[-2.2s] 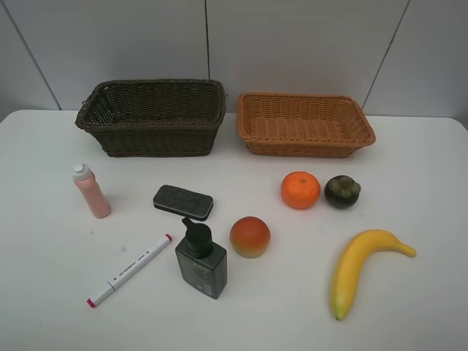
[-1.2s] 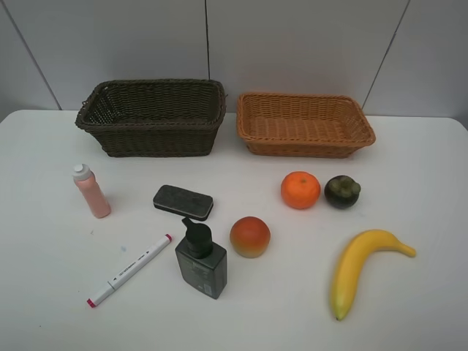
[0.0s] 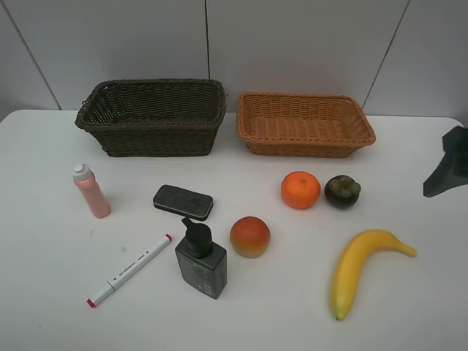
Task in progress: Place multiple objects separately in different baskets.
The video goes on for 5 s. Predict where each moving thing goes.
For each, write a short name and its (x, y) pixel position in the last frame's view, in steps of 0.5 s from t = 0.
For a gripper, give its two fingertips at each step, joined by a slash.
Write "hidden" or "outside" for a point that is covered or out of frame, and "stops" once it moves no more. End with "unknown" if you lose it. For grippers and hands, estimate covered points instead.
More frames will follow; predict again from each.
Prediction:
yellow banana: (358, 262) (358, 262) (358, 262) (360, 265) (363, 269) (363, 267) (338, 202) (312, 138) (291, 94) (287, 118) (288, 124)
black gripper: (425, 196)/(467, 218) (363, 225)/(421, 246) (338, 245)/(392, 264) (338, 254)/(383, 269) (344, 260)/(374, 268) (344, 258)/(373, 267) (327, 207)/(347, 207) (310, 156)/(321, 148) (296, 122)/(300, 107) (291, 142)/(294, 127) (289, 143)/(293, 127)

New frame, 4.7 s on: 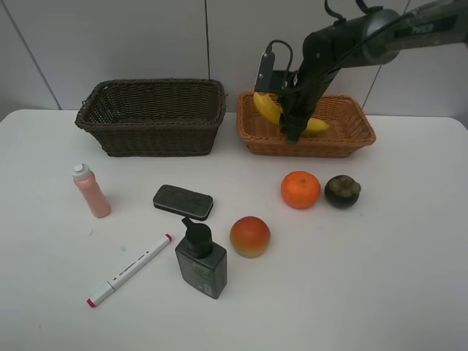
yellow banana: (287, 118) (289, 127) (291, 132) stops
dark mangosteen: (342, 192) (342, 192) (342, 192) (342, 192) (342, 192) (342, 192) (342, 192) (342, 192) (345, 186) (351, 176) (353, 97)
black gripper: (291, 143)/(294, 128) (288, 142)/(293, 127) (293, 121)/(299, 110) (332, 97)/(352, 83) (347, 170)/(366, 152) (333, 192)/(353, 178) (331, 205)/(351, 188) (330, 212)/(349, 193) (334, 208)/(353, 190) (342, 196)/(360, 181) (345, 121)/(365, 108)

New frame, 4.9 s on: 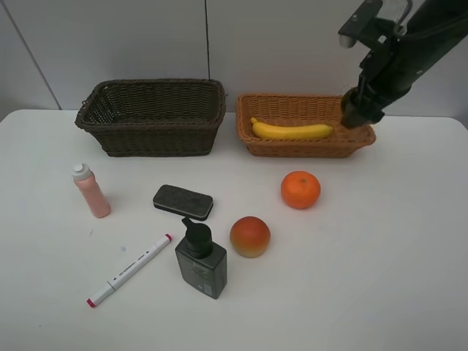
dark mangosteen: (358, 105) (331, 59) (317, 82) (307, 104) (303, 117) (299, 116) stops
black gripper: (350, 128)/(370, 114) (322, 83)/(338, 74) (307, 101)/(322, 94) (296, 114)/(312, 109) (295, 108)/(314, 107) (308, 91)/(326, 85) (323, 93)/(352, 80) (320, 139)/(353, 121) (300, 187)/(330, 168) (288, 204)/(316, 184) (286, 208)/(313, 189)

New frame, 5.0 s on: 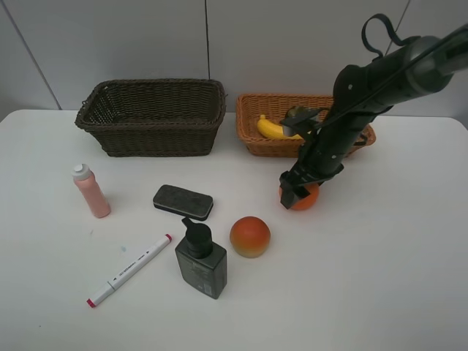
orange: (299, 192) (300, 191) (311, 158) (337, 99) (344, 90) (335, 115) (336, 116) (337, 120) stops
black gripper: (286, 208)/(313, 189) (286, 207)/(313, 189) (295, 174)/(326, 155) (318, 112)/(354, 95) (324, 100)/(361, 87) (318, 119)/(354, 109) (317, 117)/(355, 107) (325, 111)/(355, 95) (325, 124)/(349, 103) (303, 174)/(329, 154) (282, 225)/(309, 205)

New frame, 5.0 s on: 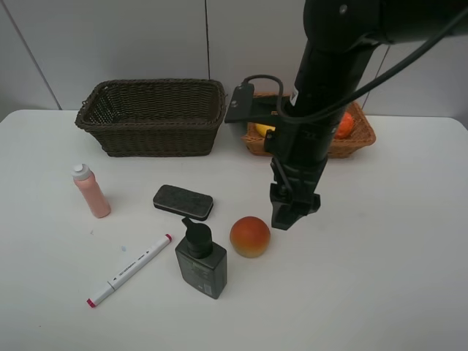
red-yellow peach: (250, 237) (250, 237) (250, 237) (250, 237) (250, 237) (250, 237) (250, 234) (256, 198) (280, 119) (308, 86) (313, 92)
black gripper: (280, 229)/(307, 209) (272, 243)/(293, 222) (256, 257)/(272, 234) (255, 262)/(269, 235) (254, 266)/(265, 237) (253, 267)/(263, 238) (252, 257)/(262, 232) (257, 221)/(270, 198) (272, 135)/(295, 123) (295, 91)/(322, 85) (299, 92)/(327, 86)

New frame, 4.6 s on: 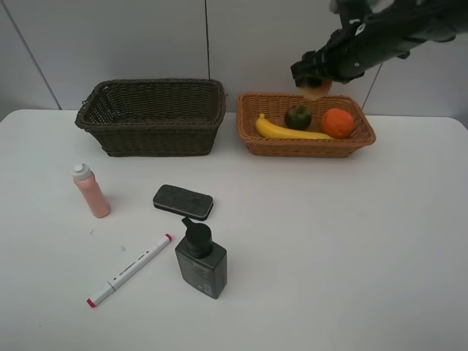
red-yellow peach: (314, 83) (313, 94) (312, 106) (312, 117) (312, 118) (312, 118) hidden (312, 118) (312, 118) (312, 118) hidden
black gripper: (300, 86)/(328, 80) (298, 93)/(327, 88) (297, 101)/(327, 95) (295, 108)/(326, 103) (295, 93)/(322, 90) (306, 133)/(349, 118) (272, 192)/(323, 177) (230, 243)/(260, 229) (190, 254)/(222, 245) (177, 271)/(211, 261) (176, 281)/(212, 265)

